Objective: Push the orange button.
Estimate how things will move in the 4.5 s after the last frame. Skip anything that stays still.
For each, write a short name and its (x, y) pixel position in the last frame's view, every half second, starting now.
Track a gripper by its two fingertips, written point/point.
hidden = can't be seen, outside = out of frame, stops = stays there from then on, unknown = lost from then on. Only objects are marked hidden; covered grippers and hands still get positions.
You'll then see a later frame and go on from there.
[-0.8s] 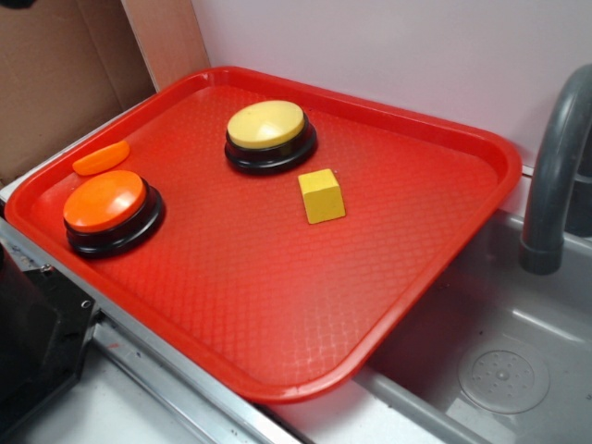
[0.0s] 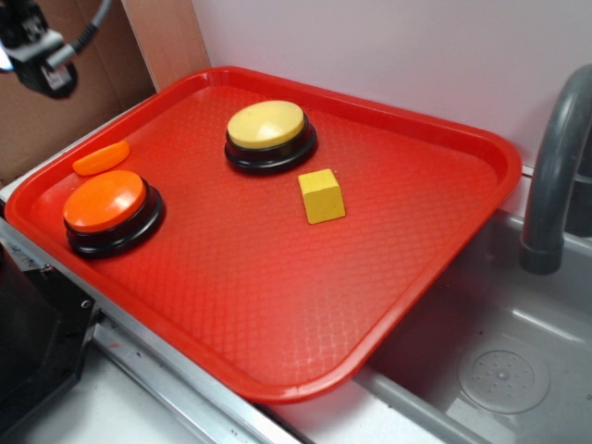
robot's right gripper: (23, 78)/(68, 97) (97, 168)/(148, 183) (94, 179)/(152, 191) (70, 179)/(128, 189) (44, 184)/(104, 196) (102, 192)/(158, 209) (68, 163)/(126, 175) (45, 133)/(106, 144) (46, 123)/(107, 137) (46, 108)/(106, 123)

